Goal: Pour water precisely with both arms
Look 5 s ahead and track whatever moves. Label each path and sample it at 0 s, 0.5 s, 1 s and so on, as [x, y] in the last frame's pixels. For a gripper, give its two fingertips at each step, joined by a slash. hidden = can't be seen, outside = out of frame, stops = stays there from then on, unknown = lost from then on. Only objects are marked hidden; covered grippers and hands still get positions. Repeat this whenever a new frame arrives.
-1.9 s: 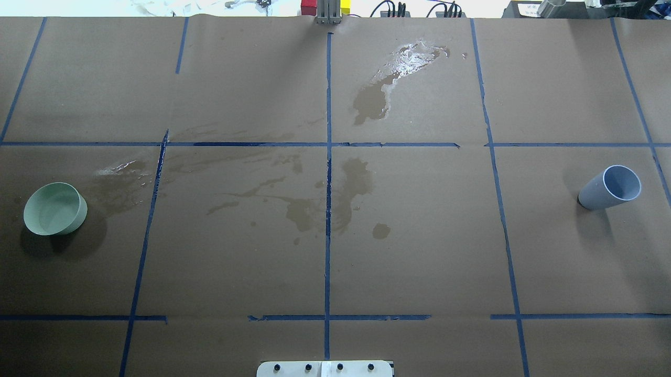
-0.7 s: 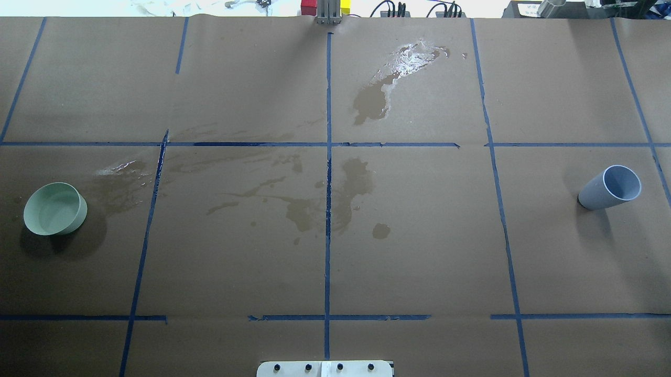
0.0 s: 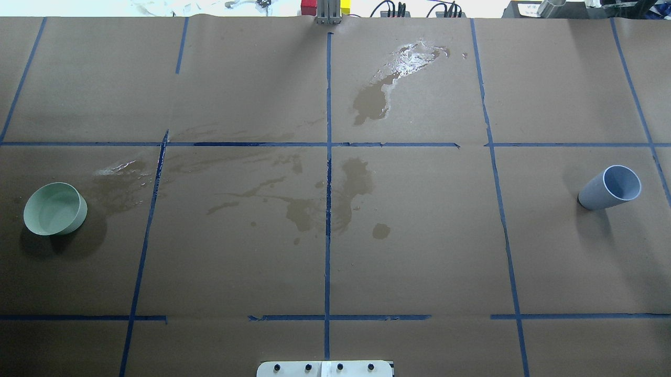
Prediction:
pale green bowl: [56, 209] [56, 209] [56, 209] [56, 209] [56, 209] [56, 209] [67, 202] [86, 190] [171, 178] [263, 187] [305, 199]
robot's left gripper: outside outside outside outside outside/[25, 195] [13, 208]/[49, 203] [28, 211]/[50, 209] [62, 198]/[63, 197] [149, 186]/[150, 186] [242, 197]/[243, 197] [291, 206]/[292, 206]

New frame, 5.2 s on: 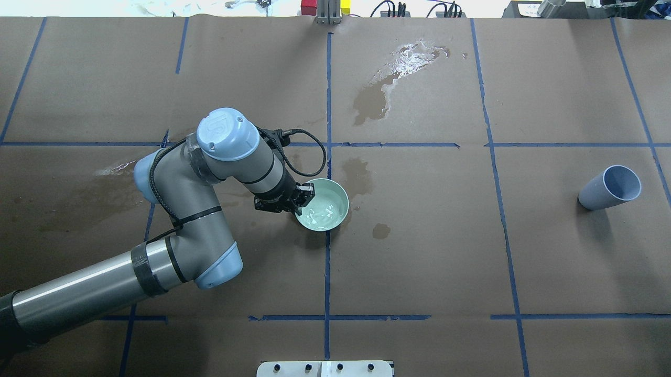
robot's left gripper: [297, 212]/[298, 212] [302, 215]/[309, 214] [293, 203]/[327, 195] [288, 191]/[326, 178] [268, 188]/[307, 174] [253, 188]/[294, 172] [249, 184]/[290, 168] stops
robot's right gripper: outside outside outside [652, 185]/outside [635, 185]/outside [613, 188]/[655, 186] [605, 199]/[648, 199] [599, 202]/[641, 203] [595, 203]/[635, 204] [590, 202]/[629, 202] [583, 202]/[621, 201]

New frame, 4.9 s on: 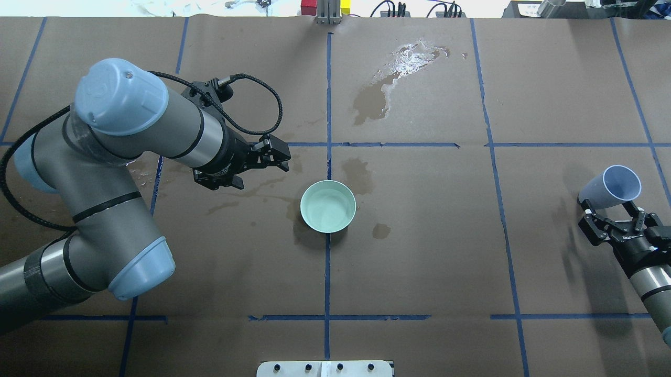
tall blue cup: [609, 187] [609, 187] [609, 186] [609, 186] [607, 183] [595, 171] [566, 156] [513, 155] [448, 164] [398, 171] [379, 177]
robot's left gripper: [243, 184]/[284, 168] [243, 183]/[284, 167] [243, 183]/[284, 167] [241, 183]/[283, 167] [240, 184]/[282, 167] [236, 186]/[277, 170] [235, 186]/[277, 170] [231, 186]/[273, 169] [222, 189]/[264, 172] stops
robot's right gripper: [583, 202]/[622, 201] [589, 201]/[627, 200] [587, 192]/[625, 192] [581, 186]/[619, 186] [578, 179]/[613, 179] [577, 170]/[611, 169] [543, 151]/[577, 146] [487, 147]/[521, 139] [422, 158]/[457, 149] [377, 171]/[413, 160] [357, 176]/[393, 164]

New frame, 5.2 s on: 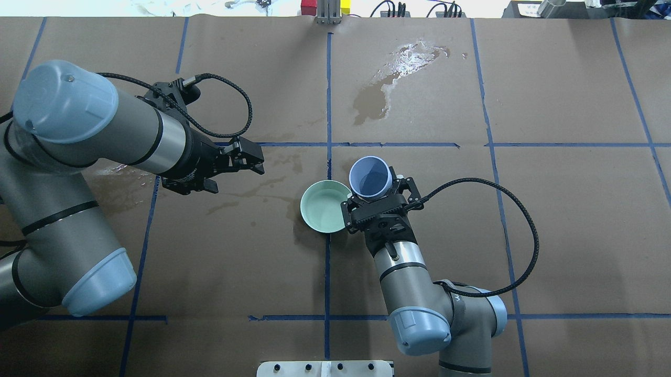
tall blue cup: [371, 180] [368, 182] [364, 183] [368, 183] [373, 183] [375, 181] [374, 183] [368, 184] [364, 184] [390, 184] [469, 184]
robot's left gripper: [218, 188]/[259, 171] [214, 190]/[256, 172] [212, 192]/[254, 175] [212, 192]/[254, 175] [211, 192]/[253, 175] [210, 193]/[252, 176] [209, 194]/[251, 177] [209, 195]/[251, 178] [208, 195]/[250, 177] [206, 195]/[249, 177] [200, 198]/[243, 180]
robot's right gripper: [355, 182]/[389, 168] [356, 185]/[384, 165] [354, 187]/[377, 165] [357, 189]/[373, 165] [361, 189]/[372, 163] [366, 188]/[371, 163] [365, 189]/[370, 165] [358, 189]/[374, 166] [352, 186]/[380, 167] [371, 184]/[407, 173] [446, 186]/[481, 180]

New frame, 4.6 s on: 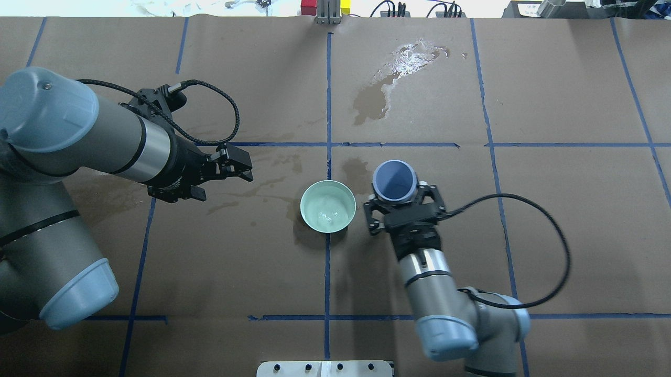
tall blue cup: [393, 184] [479, 184] [549, 177] [595, 171] [604, 172] [608, 170] [609, 170] [603, 166] stops
robot's left gripper: [206, 195]/[248, 178] [200, 198]/[243, 180] [200, 198]/[242, 180] [197, 199]/[239, 181] [193, 201]/[236, 183] [193, 201]/[236, 183] [193, 201]/[236, 183] [193, 201]/[236, 183] [191, 201]/[234, 183] [188, 203]/[231, 185] [185, 204]/[229, 186]
robot's right gripper: [378, 184]/[413, 174] [455, 185]/[490, 179] [536, 169]/[571, 168] [571, 166]/[606, 167] [579, 167]/[612, 167] [584, 164]/[616, 165] [585, 165]/[617, 166] [578, 160]/[609, 161] [578, 158]/[610, 159] [578, 157]/[609, 158] [579, 158]/[616, 160]

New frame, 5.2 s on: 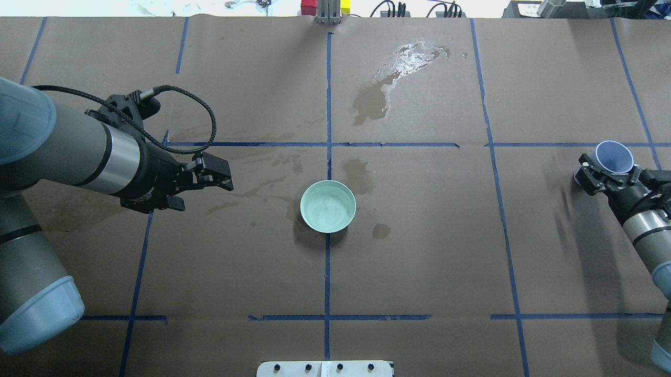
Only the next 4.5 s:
robot's left gripper: [185, 204]/[229, 186] [185, 205]/[229, 187] [188, 207]/[232, 189] [216, 205]/[259, 188] [243, 208]/[284, 194] [263, 210]/[303, 197] [271, 213]/[311, 201] [278, 216]/[314, 205] [286, 219]/[314, 212] [297, 221]/[310, 217]
robot's right gripper: [581, 158]/[618, 160] [586, 155]/[624, 156] [602, 142]/[641, 142] [618, 125]/[656, 125] [632, 104]/outside outside outside outside outside outside

